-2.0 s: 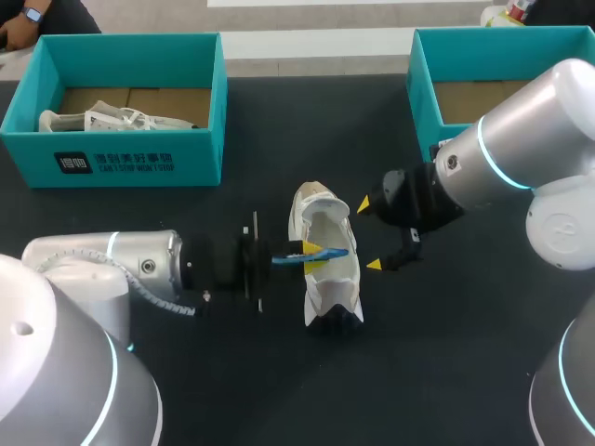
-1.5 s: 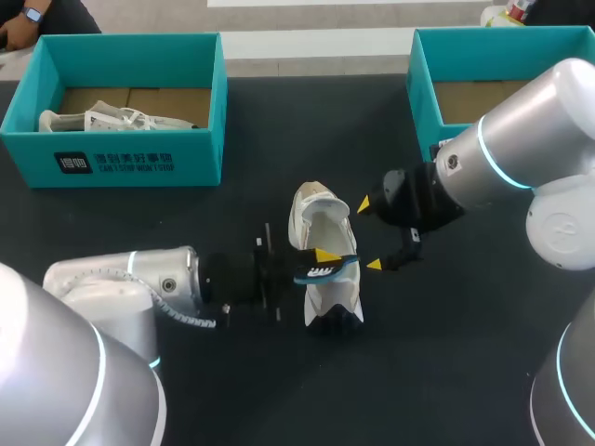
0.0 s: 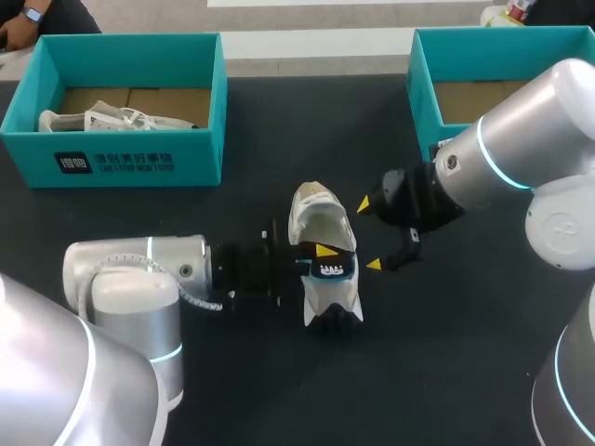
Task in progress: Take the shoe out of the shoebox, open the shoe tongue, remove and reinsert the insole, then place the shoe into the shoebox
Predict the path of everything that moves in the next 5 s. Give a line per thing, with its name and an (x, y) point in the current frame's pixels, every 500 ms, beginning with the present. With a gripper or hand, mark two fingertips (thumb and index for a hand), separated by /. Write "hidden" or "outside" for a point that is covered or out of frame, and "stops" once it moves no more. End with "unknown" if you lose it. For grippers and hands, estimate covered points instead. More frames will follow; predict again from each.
black and blue insole: (328, 264) (333, 261) (334, 261) (332, 262) (334, 258) (334, 253) (333, 253) (331, 250) stops
robot's left gripper: (336, 259)/(337, 262) (336, 245)/(337, 257) (336, 248)/(337, 257) (332, 265)/(332, 269) (334, 258)/(334, 261) (337, 250)/(337, 259) (336, 261)/(336, 264) (331, 261)/(332, 264) (335, 246)/(336, 264) (333, 269)/(333, 271) (329, 264)/(329, 266)

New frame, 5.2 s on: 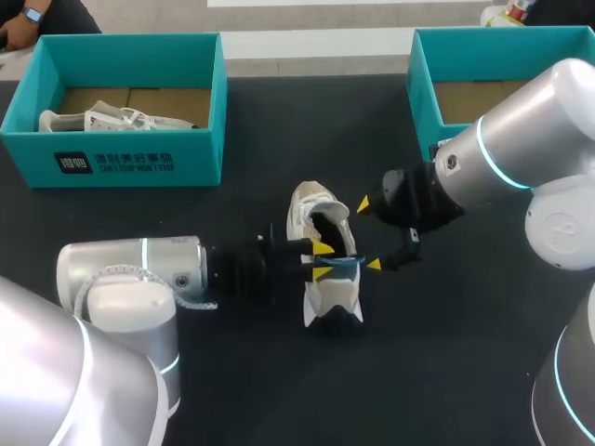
robot's left gripper: (331, 256)/(331, 266) (335, 265)/(335, 270) (330, 269)/(330, 271) (331, 255)/(330, 269) (329, 268)/(328, 270) (324, 267)/(323, 270) (329, 252)/(325, 273) (326, 249)/(321, 272) (308, 246)/(303, 271) (303, 216)/(288, 250) (308, 198)/(275, 241)

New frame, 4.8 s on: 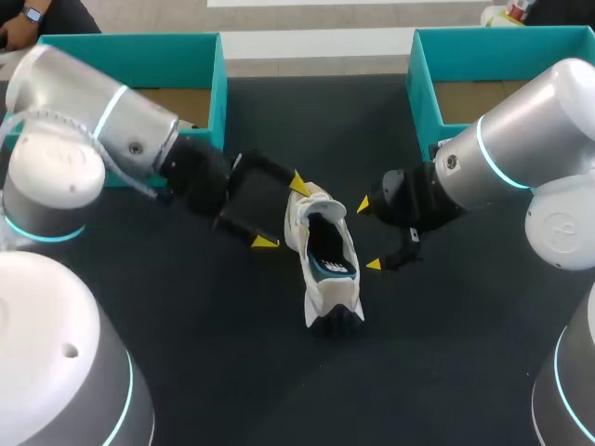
robot's left gripper: (307, 201)/(280, 244) (310, 198)/(275, 239) (311, 197)/(275, 238) (307, 179)/(264, 214) (298, 198)/(285, 204) (294, 213)/(293, 213) (301, 227)/(300, 227) (323, 241)/(323, 241) (328, 250)/(327, 250) (331, 267)/(330, 267) (334, 269)/(333, 269)
robot's right gripper: (371, 267)/(363, 219) (386, 257)/(377, 210) (442, 239)/(427, 193) (461, 231)/(445, 184) stops

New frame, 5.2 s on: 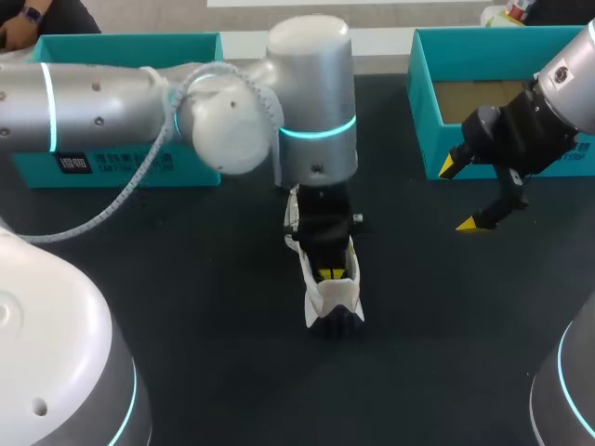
robot's left gripper: (333, 282)/(332, 282) (338, 278)/(337, 279) (338, 292)/(338, 292) (336, 301)/(335, 301) (326, 288)/(326, 288) (326, 268)/(326, 268) (325, 253)/(323, 254) (342, 246)/(304, 251) (343, 246)/(294, 252) (343, 234)/(294, 241) (344, 232)/(293, 239)

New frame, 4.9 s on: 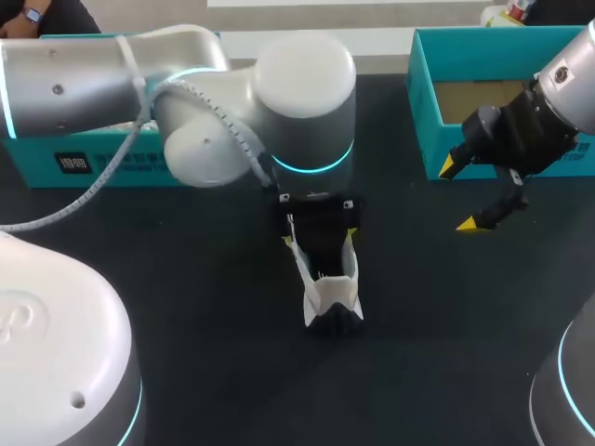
human hand: (1, 34)/(5, 50) (1, 34)/(5, 50) (1, 33)/(5, 48) (1, 29)/(7, 43) (1, 18)/(9, 33) (2, 7)/(11, 25) (2, 7)/(11, 28) outside outside outside outside
robot's left gripper: (343, 233)/(293, 240) (343, 203)/(292, 214) (333, 203)/(307, 207) (329, 214)/(304, 216) (328, 222)/(304, 222) (337, 225)/(312, 227) (335, 244)/(311, 246) (331, 210)/(292, 226) (328, 207)/(286, 235) (318, 219)/(294, 262) (321, 257)/(321, 278)

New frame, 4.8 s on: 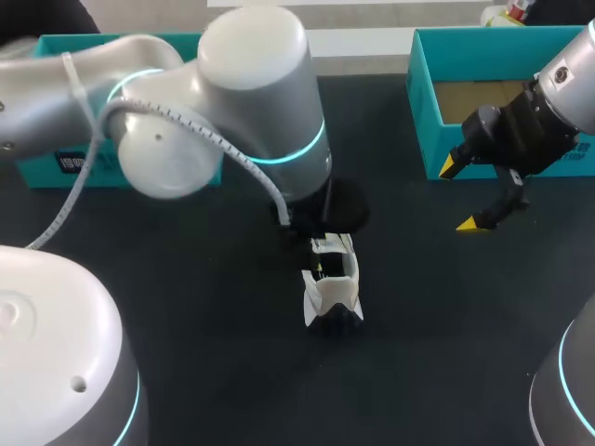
white sneaker: (325, 258) (325, 258) (325, 258) (325, 258) (326, 256) (326, 246) (317, 219) (304, 173) (295, 139) (265, 114) (202, 79)
black and blue insole: (324, 253) (324, 253) hidden hidden hidden hidden hidden (305, 169) (295, 135) (265, 109) (198, 72)
robot's left gripper: (319, 240)/(313, 270) (323, 261)/(325, 286) (332, 274)/(335, 307) (337, 285)/(339, 320) (337, 304)/(339, 323) (334, 312)/(335, 318) (317, 276)/(317, 283) (289, 228)/(287, 233) (284, 199)/(283, 205) (239, 164)/(235, 169) (172, 128)/(168, 132)

